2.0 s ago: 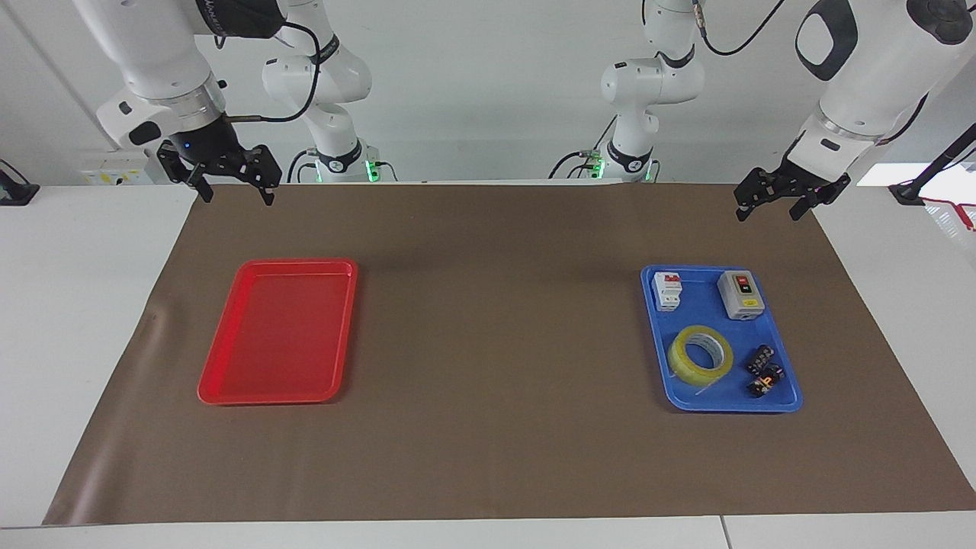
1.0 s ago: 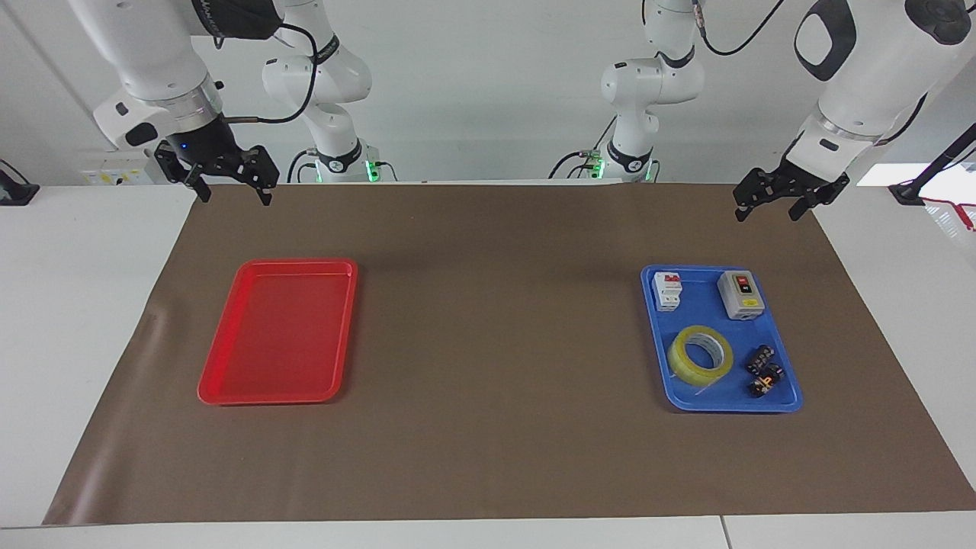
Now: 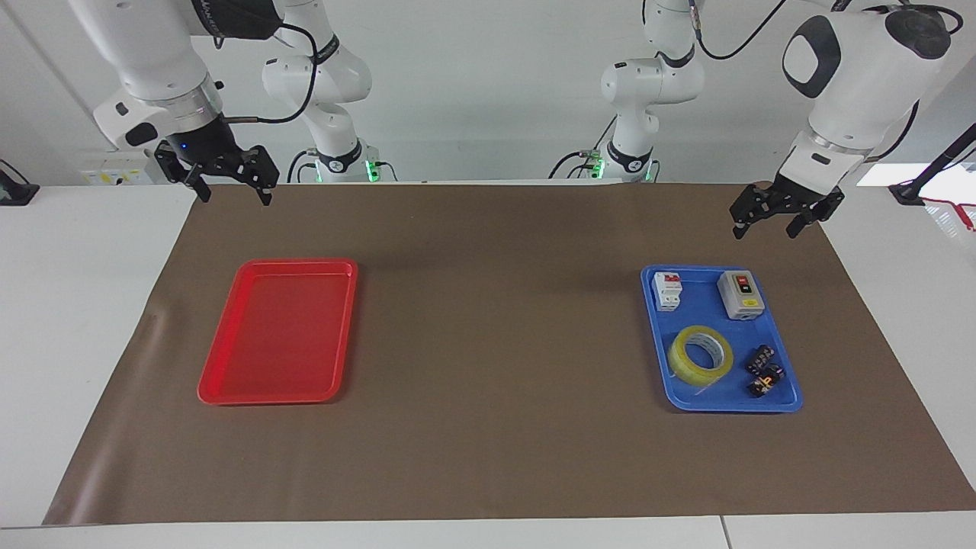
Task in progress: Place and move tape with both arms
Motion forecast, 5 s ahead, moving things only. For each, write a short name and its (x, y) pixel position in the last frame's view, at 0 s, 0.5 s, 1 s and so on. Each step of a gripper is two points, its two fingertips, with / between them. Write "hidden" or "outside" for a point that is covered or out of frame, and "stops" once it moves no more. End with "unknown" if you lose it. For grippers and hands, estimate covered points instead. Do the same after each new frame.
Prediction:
yellow tape roll: (700, 355) (700, 355) (700, 355) (700, 355) (700, 355) (702, 354) (704, 332) (669, 306) (583, 312) (526, 321) (514, 327)
robot's left gripper: (741, 234)/(791, 232) (727, 294)/(773, 292) (708, 342)/(752, 340) (698, 354)/(739, 352) (696, 351)/(736, 348) (717, 355)/(728, 354) (731, 332)/(740, 331) (684, 304)/(694, 303) (595, 311)/(605, 309) (540, 321)/(549, 319) (529, 328)/(538, 326)

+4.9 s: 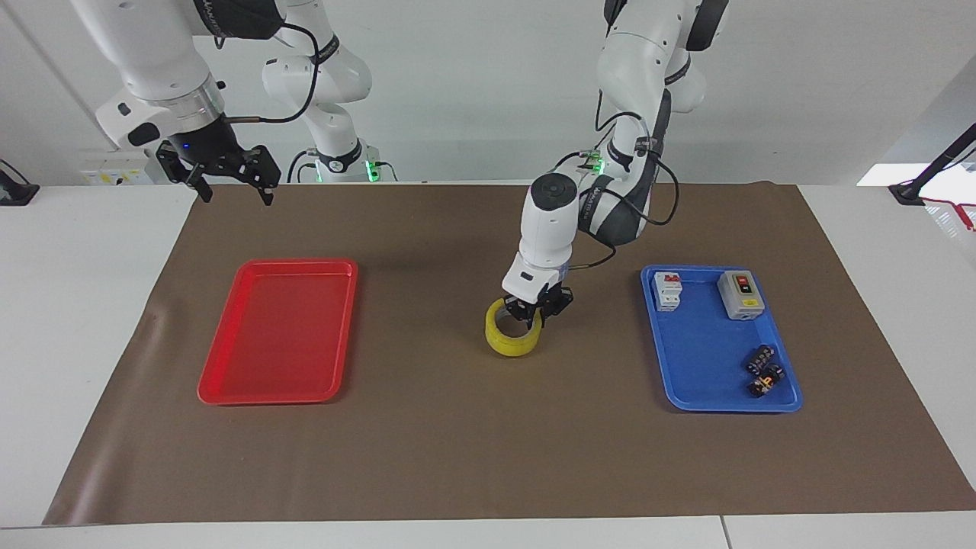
yellow tape roll: (514, 326) (514, 332) (514, 332) (514, 332) (514, 332) (514, 332) (514, 332) (514, 333) (510, 336) (464, 334) (374, 332)
robot's left gripper: (530, 326)/(539, 325) (529, 333)/(538, 332) (521, 334)/(553, 329) (578, 310)/(621, 299) (674, 277)/(719, 270) (733, 238)/(779, 234) (755, 215)/(804, 210) (756, 216)/(804, 211) (743, 210)/(791, 206) stops
robot's right gripper: (210, 197)/(267, 201) (211, 197)/(267, 201) (211, 197)/(267, 201) (210, 199)/(268, 200) (261, 213)/(318, 207) (400, 303)/(447, 292) (469, 339)/(511, 328) (471, 351)/(511, 340) (485, 351)/(494, 348) (444, 351)/(454, 348) (339, 352)/(350, 347)

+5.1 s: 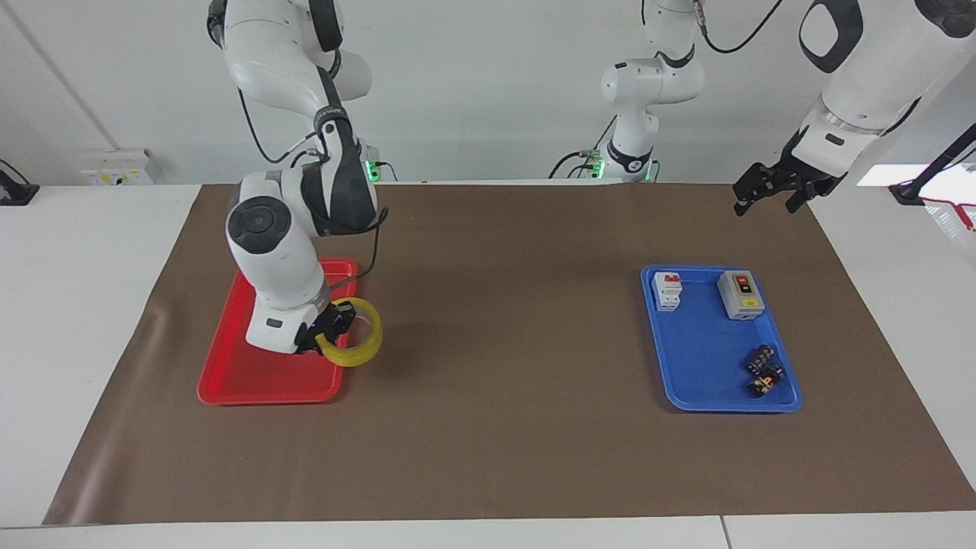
yellow tape roll: (349, 332) (277, 323) (281, 316) (289, 316) stops
robot's right gripper: (320, 351)/(331, 346) (247, 344)/(258, 338) (260, 333)/(269, 327) (267, 337)/(276, 332) (250, 343)/(296, 330) (210, 295)/(265, 297) (187, 199)/(243, 208) (192, 188)/(247, 198) (197, 183)/(253, 190) stops

